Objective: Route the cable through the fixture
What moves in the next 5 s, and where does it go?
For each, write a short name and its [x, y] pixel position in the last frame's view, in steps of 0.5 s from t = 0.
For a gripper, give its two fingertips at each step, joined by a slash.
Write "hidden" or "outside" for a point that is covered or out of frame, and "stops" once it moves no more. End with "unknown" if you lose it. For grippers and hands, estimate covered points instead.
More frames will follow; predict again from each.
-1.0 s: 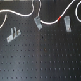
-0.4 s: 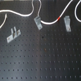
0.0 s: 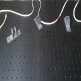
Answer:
robot gripper: [76, 1]/[76, 0] [69, 6]/[70, 5] [62, 14]/[62, 13] [59, 16]/[60, 15] [57, 16]/[58, 15] [59, 15]/[60, 15] [60, 16]/[61, 15] [63, 18]/[64, 17] [63, 19]/[64, 18] stops

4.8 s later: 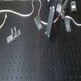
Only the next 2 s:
white cable with red band: [59, 18] [59, 18] [58, 18] [57, 19] [57, 19]
robot gripper: [63, 19]/[64, 18] [62, 19]/[63, 18] [61, 19]/[62, 18] [59, 20]/[60, 19] [58, 20]/[59, 19]

